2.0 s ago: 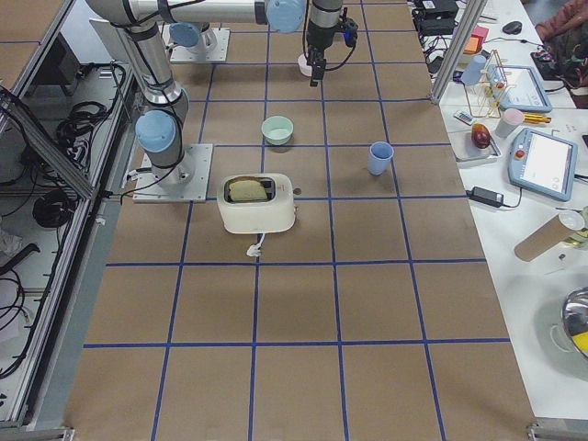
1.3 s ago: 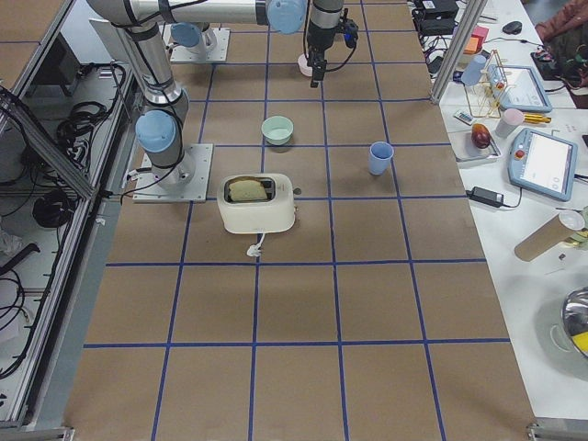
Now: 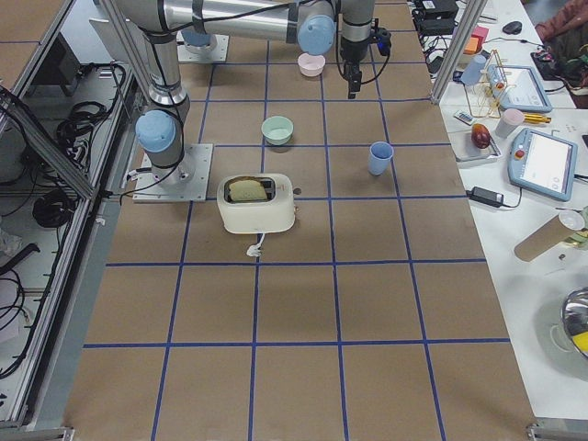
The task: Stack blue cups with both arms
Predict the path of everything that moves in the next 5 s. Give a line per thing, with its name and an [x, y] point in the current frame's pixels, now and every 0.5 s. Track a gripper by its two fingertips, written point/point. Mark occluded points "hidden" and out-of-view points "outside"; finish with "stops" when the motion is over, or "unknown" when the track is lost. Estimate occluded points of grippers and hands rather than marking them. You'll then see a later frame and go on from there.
blue cup: [380, 158] [380, 158] [380, 158] [380, 158] [380, 158] [379, 158] [374, 152] [369, 134] [364, 116] [361, 91] [359, 69]
blue cup: hidden hidden hidden [345, 23] [353, 50] [359, 74] [360, 83] [360, 87] [359, 91] stops
right gripper: [352, 98]/[353, 93] [380, 116]/[381, 111] [389, 135]/[388, 129] [395, 153]/[393, 147] [391, 164]/[389, 158] [385, 171]/[385, 165] [380, 161]/[380, 157] [374, 142]/[374, 139] [369, 124]/[369, 120] [365, 99]/[366, 96] [361, 77]/[362, 73]
left gripper: outside outside outside [350, 22]/[350, 18] [358, 49]/[357, 45] [364, 73]/[363, 69] [366, 78]/[365, 74] outside outside outside outside

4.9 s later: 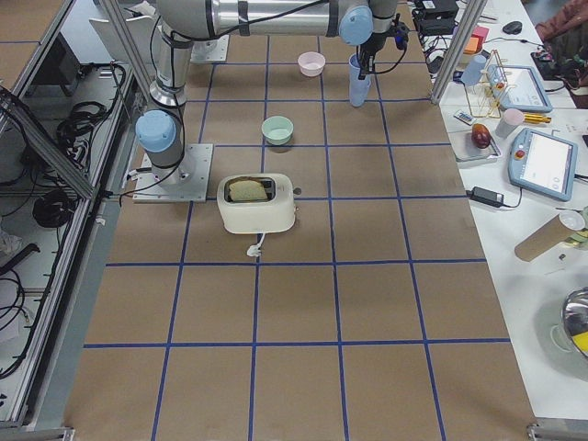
right gripper: [362, 79]/[363, 75] [359, 69]/[360, 65] [361, 70]/[362, 66] [364, 72]/[365, 68] [363, 74]/[364, 70] [362, 76]/[363, 73] [362, 78]/[363, 73] [363, 79]/[363, 74] [365, 78]/[365, 72] [359, 79]/[359, 73] [339, 84]/[340, 78]

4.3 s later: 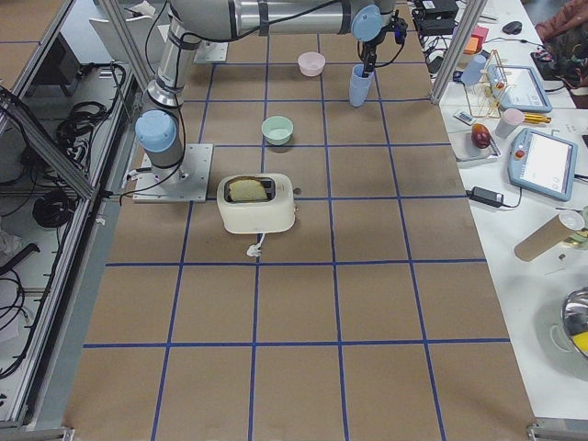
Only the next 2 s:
right gripper: [366, 77]/[366, 72] [346, 82]/[347, 77] [326, 87]/[328, 82] [315, 88]/[317, 83] [313, 84]/[314, 79]

